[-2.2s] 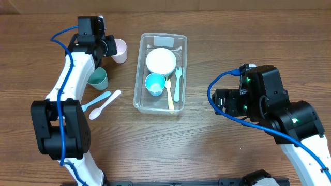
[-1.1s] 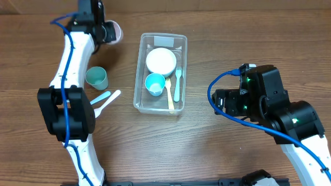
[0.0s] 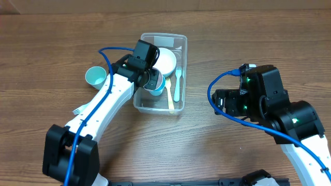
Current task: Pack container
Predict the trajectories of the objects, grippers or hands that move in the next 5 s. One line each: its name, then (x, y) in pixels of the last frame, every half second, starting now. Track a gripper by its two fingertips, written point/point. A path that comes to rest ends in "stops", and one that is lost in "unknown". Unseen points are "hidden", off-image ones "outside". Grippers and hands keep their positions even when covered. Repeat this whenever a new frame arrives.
green cup: (97, 78) (97, 78) (97, 78) (98, 78) (98, 78) (117, 75) (154, 69) (155, 80) stops
robot's left gripper: (147, 78)/(147, 78) (137, 61)/(153, 63) (82, 76)/(97, 72) (88, 80)/(101, 76) (83, 80)/(95, 76) (88, 52)/(89, 52) (147, 66)/(147, 66) (147, 76)/(148, 77) (141, 65)/(155, 68) (92, 109)/(110, 109) (91, 103)/(104, 100)

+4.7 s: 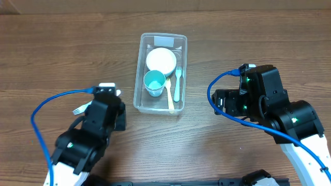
pale pink plastic spoon: (104, 105) (104, 105) (104, 105) (104, 105) (104, 105) (104, 105) (98, 106) (105, 107) stops
robot's left gripper: (104, 108)/(120, 107) (87, 106)/(100, 102) (98, 98)/(108, 96) (102, 106)/(111, 104) (93, 109)/(106, 107) (92, 111)/(103, 109) (96, 113)/(102, 112) (102, 108)/(102, 108) (98, 113)/(115, 106) (101, 121)/(115, 114) (106, 118)/(109, 116)

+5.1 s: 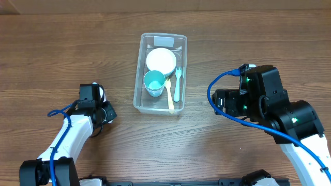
pale pink plastic spoon: (106, 105) (106, 105) (106, 107) (106, 107) (107, 108) (107, 108) (109, 109) (111, 109) hidden hidden (175, 92)
robot's left gripper: (106, 116)/(109, 114) (107, 115)/(108, 114) (109, 117)/(109, 117) (107, 107)/(107, 107) (108, 114)/(108, 114) (103, 121)/(116, 113) (101, 120)/(117, 110) (110, 115)/(111, 115) (109, 103)/(109, 103) (150, 72)/(150, 72) (172, 81)/(185, 84)

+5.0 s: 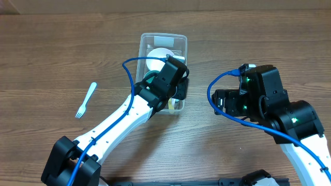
light blue plastic fork: (86, 100) hidden (86, 100) (86, 100) (89, 101) (92, 102) (112, 69) (141, 76) (166, 90) stops
robot's left gripper: (172, 81)/(185, 84) (73, 97)/(102, 90) (77, 112)/(98, 101) (75, 111)/(94, 104) (85, 106)/(93, 104) (93, 104)/(93, 104) (97, 79)/(97, 79) (174, 78)/(175, 78) (144, 70)/(162, 73) (105, 105)/(138, 110) (86, 112)/(118, 116)

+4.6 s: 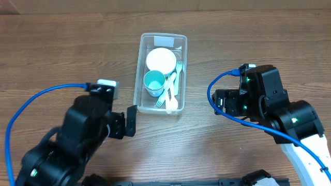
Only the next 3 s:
robot's left gripper: (104, 103)/(137, 108) (88, 114)/(118, 118) (99, 114)/(126, 118) stops
robot's right gripper: (213, 98)/(241, 97) (213, 98)/(241, 97) (213, 98)/(241, 97) (213, 98)/(241, 97) (221, 102)/(248, 99) (226, 110)/(252, 108) (224, 111)/(249, 109)

